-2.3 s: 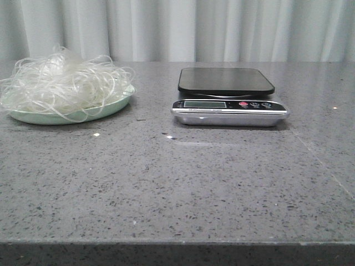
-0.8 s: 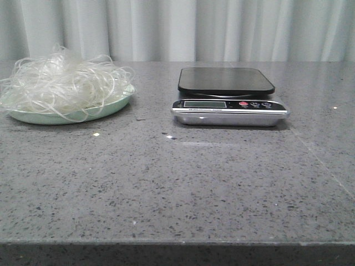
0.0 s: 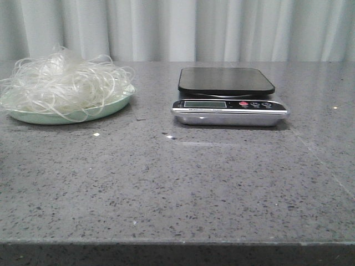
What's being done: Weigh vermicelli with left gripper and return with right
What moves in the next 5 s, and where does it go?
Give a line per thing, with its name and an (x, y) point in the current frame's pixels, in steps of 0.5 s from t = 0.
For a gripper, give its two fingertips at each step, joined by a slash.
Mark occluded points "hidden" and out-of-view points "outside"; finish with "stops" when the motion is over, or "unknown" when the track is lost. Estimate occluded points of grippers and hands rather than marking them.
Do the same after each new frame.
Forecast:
white vermicelli bundle: (68, 86) (68, 87) (68, 88) (68, 89) (140, 23) (203, 44) (224, 63) stops
left gripper: outside outside outside (36, 79)/(83, 91) outside (199, 41)/(226, 47) (189, 45)/(230, 51) outside outside outside outside

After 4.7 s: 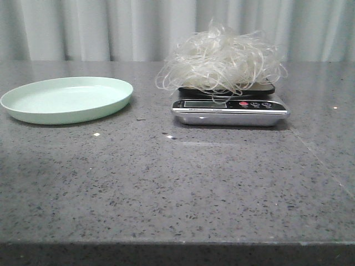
white vermicelli bundle: (223, 62) (223, 62) (223, 62) (223, 62) (223, 62) (223, 62) (223, 62) (223, 63) (222, 66) (211, 66) (141, 75)
right gripper: outside outside outside outside outside outside outside (205, 18)/(249, 12) (201, 59)/(236, 49) (197, 56)/(223, 46) (127, 64)/(154, 53)

